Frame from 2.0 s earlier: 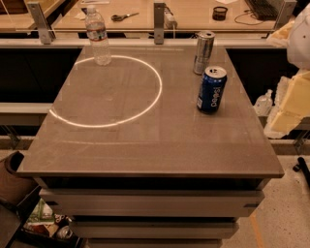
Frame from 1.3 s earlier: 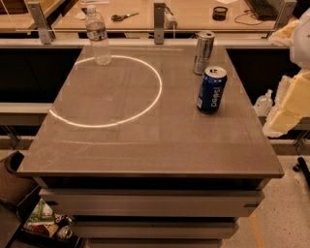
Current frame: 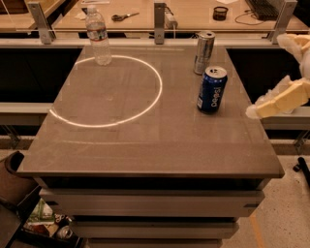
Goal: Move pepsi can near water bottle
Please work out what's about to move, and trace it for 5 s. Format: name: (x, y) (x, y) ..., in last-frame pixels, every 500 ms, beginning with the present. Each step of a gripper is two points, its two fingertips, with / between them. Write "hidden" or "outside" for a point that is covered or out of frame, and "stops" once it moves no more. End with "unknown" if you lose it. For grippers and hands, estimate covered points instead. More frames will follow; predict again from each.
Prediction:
robot gripper: (248, 113)/(279, 39) (231, 103)/(261, 43) (225, 99)/(252, 46) (223, 96)/(250, 46) (219, 93)/(246, 48) (217, 97)/(244, 54) (215, 103)/(241, 62) (207, 106)/(231, 69) (200, 106)/(223, 74) (200, 101)/(220, 77) (200, 95)/(217, 80)

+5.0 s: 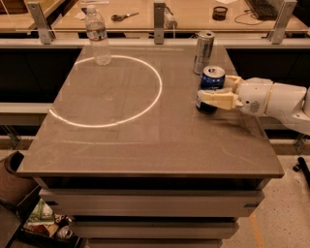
blue Pepsi can: (210, 90) (202, 83) (194, 75) (185, 66) (172, 53) (159, 39) (147, 33) (138, 37) (128, 41) (126, 43) (124, 45)
robot gripper: (200, 95)/(217, 80) (192, 88)/(208, 73) (184, 81)/(199, 65) (174, 71)/(189, 57) (161, 57)/(174, 45) (147, 42)/(160, 33) (137, 36)/(147, 29) (127, 39)/(138, 33) (118, 43)/(128, 37) (116, 45)/(126, 38) (114, 47)/(125, 40)

